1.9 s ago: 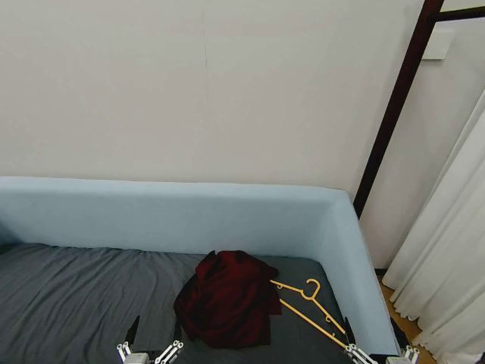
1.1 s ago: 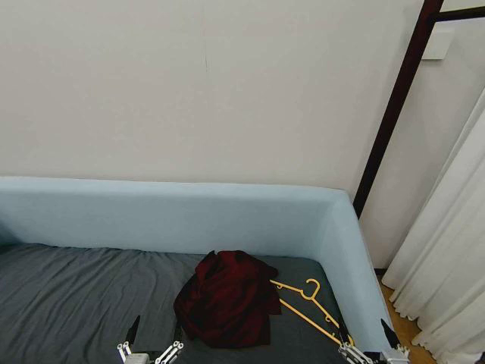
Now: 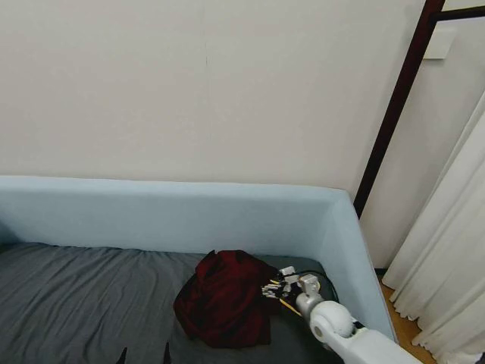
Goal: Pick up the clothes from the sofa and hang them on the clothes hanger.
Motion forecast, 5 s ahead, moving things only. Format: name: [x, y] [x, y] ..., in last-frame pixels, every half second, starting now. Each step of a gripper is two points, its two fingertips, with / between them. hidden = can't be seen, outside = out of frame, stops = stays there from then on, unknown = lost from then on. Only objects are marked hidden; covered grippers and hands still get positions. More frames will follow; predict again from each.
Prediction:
dark red shirt: [227, 300] [227, 300] [227, 300] [227, 300] [227, 299] [227, 298] [233, 273] [208, 267] [211, 295] [214, 322] [220, 317]
robot's left gripper: [128, 349]/[166, 344] outside/[155, 357] outside/[142, 357] outside/[136, 352] outside/[138, 351] outside/[138, 351] outside/[142, 352] outside/[141, 351] outside/[140, 362] outside outside/[148, 361]
robot's right gripper: [289, 274]/[267, 280] [243, 287]/[223, 299] [222, 292]/[203, 306] [221, 302]/[211, 309] [218, 304]/[218, 304] [217, 279]/[217, 279] [207, 215]/[207, 215] [186, 177]/[186, 177] [215, 268]/[215, 268] [248, 270]/[248, 270] [252, 250]/[249, 254]

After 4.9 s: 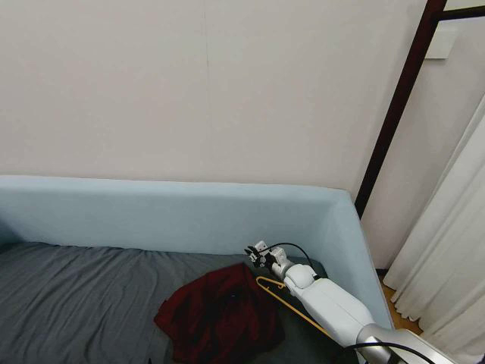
robot's left gripper: outside/[147, 362] outside/[148, 357] [115, 362]/[152, 355] outside/[152, 358] outside/[152, 359] outside/[153, 357] [125, 357]/[160, 351] [171, 325]/[198, 328] [178, 327]/[202, 332] [189, 325]/[202, 328] [196, 329]/[196, 329]
robot's right gripper: [248, 247]/[246, 249] [266, 256]/[253, 263] [283, 313]/[261, 321] [265, 327]/[244, 334] [264, 323]/[246, 328] [257, 330]/[251, 332] [260, 329]/[260, 329] [265, 322]/[265, 322] [267, 319]/[267, 319] stops

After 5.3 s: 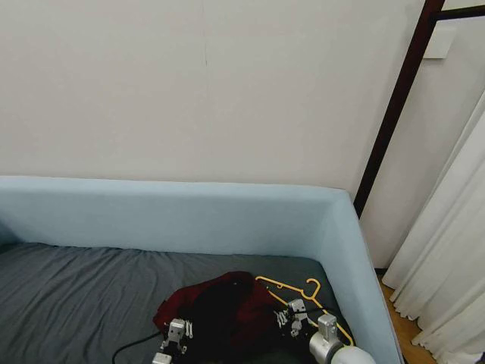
dark red shirt: [221, 315] [226, 278] [223, 231] [218, 211] [218, 204] [228, 215] [222, 258] [217, 292] [219, 301] [221, 311] [222, 315]
robot's left gripper: [189, 308]/[189, 308] [185, 232]/[185, 232] [160, 163]/[160, 163] [141, 104]/[141, 104] [152, 128]/[153, 128] [146, 109]/[146, 109] [142, 153]/[142, 153] [160, 209]/[160, 209] [170, 250]/[170, 250] [173, 262]/[173, 262] [180, 265]/[180, 265]
robot's right gripper: [272, 305]/[271, 305] [284, 237]/[284, 237] [277, 153]/[277, 153] [279, 110]/[279, 110] [285, 124]/[285, 124] [302, 111]/[301, 111] [295, 164]/[295, 164] [271, 225]/[271, 225] [267, 262]/[267, 262] [269, 272]/[269, 272] [282, 276]/[271, 278]

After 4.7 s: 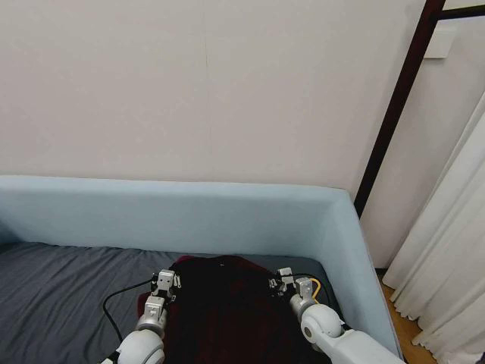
yellow clothes hanger: [306, 309] [306, 309] [306, 309] [306, 309] [305, 310] [308, 301] [302, 293] [287, 291] [273, 288] [258, 284] [248, 279]
robot's left gripper: [176, 265]/[176, 265] [181, 265]/[181, 265] [182, 265]/[182, 265] [182, 266]/[182, 266] [180, 266]/[181, 266] [180, 266]/[180, 266] [182, 265]/[182, 265] [183, 260]/[183, 260] [185, 258]/[185, 258] [190, 259]/[190, 259] [205, 268]/[205, 268]
robot's right gripper: [271, 275]/[268, 275] [293, 273]/[278, 276] [321, 291]/[300, 296] [331, 303]/[311, 309] [325, 305]/[315, 308] [320, 303]/[319, 303] [331, 268]/[329, 269] [315, 271]/[314, 272] [302, 277]/[301, 278] [278, 287]/[277, 288] [270, 278]/[269, 279]

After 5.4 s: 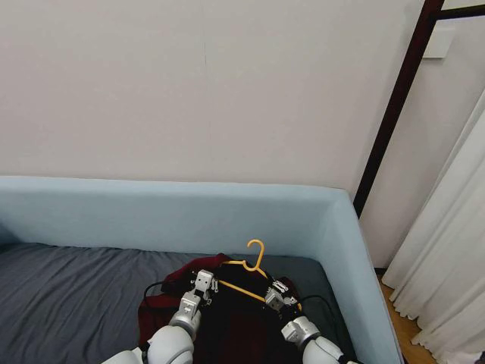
dark red shirt: [224, 315] [225, 314] [224, 312] [225, 310] [224, 309] [223, 308] [220, 307] stops
yellow clothes hanger: [246, 275] [244, 270] [246, 265] [247, 260] [248, 259] [248, 255] [235, 252] [235, 251] [235, 250] [233, 249] [230, 249]
robot's left gripper: [215, 269]/[215, 269] [225, 266]/[225, 266] [236, 278]/[236, 278] [242, 291]/[242, 291] [230, 295]/[239, 301] [198, 254]/[221, 271] [178, 223]/[195, 247] [195, 232]/[203, 257] [205, 237]/[208, 257] [207, 249]/[208, 257] [206, 256]/[206, 258]
robot's right gripper: [266, 274]/[265, 275] [264, 268]/[263, 269] [265, 261]/[264, 262] [267, 257]/[266, 258] [267, 255]/[266, 256] [269, 254]/[269, 255] [253, 248]/[252, 249] [254, 246]/[253, 247] [253, 243]/[253, 244] [250, 243]/[250, 244] [249, 244]/[248, 245]

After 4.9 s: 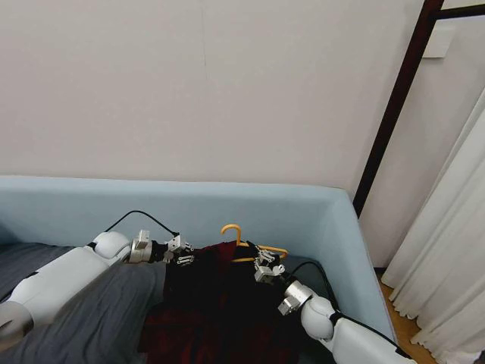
dark red shirt: [219, 306] [218, 305] [217, 306] [217, 309] [217, 310] [217, 310] [217, 312] [216, 307] [215, 303] [219, 291] [229, 272]
yellow clothes hanger: [230, 250] [227, 244] [224, 243] [223, 249] [225, 253] [224, 255] [217, 260] [213, 256] [208, 252] [217, 232] [232, 202]
robot's left gripper: [207, 255]/[207, 257] [202, 250]/[203, 251] [201, 254]/[201, 255] [199, 261]/[199, 261] [199, 264]/[199, 264] [200, 266]/[200, 266] [190, 268]/[190, 269] [184, 273]/[184, 274] [177, 262]/[177, 262] [190, 241]/[190, 241] [206, 214]/[206, 214]
robot's right gripper: [249, 244]/[248, 245] [252, 243]/[249, 248] [273, 266]/[257, 280] [274, 275]/[254, 287] [265, 284]/[255, 289] [258, 289]/[258, 289] [267, 275]/[267, 275] [277, 252]/[276, 252] [273, 235]/[273, 235] [257, 215]/[257, 215] [239, 213]/[239, 213]

